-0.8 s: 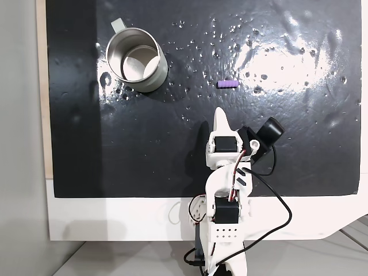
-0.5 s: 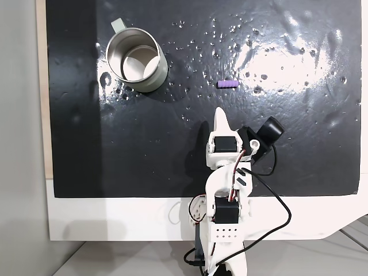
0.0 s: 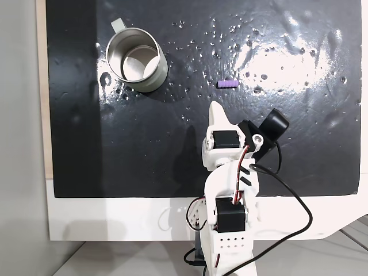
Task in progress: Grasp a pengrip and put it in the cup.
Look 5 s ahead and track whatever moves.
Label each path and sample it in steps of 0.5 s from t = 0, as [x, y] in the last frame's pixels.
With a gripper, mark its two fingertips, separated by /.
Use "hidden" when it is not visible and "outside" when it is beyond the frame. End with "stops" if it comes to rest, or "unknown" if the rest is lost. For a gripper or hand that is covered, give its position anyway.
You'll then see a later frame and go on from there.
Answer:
purple pengrip: [228, 84] [228, 84] [228, 84] hidden hidden hidden hidden [246, 79] [225, 59] hidden hidden
gripper: [218, 103]/[218, 103] [219, 92]/[222, 81] [232, 92]/[237, 70] [232, 91]/[236, 72] [230, 94]/[233, 76] [231, 93]/[233, 80] [232, 93]/[232, 92] [252, 80]/[252, 79] [230, 60]/[230, 59] [175, 45]/[175, 44] [142, 42]/[142, 41]

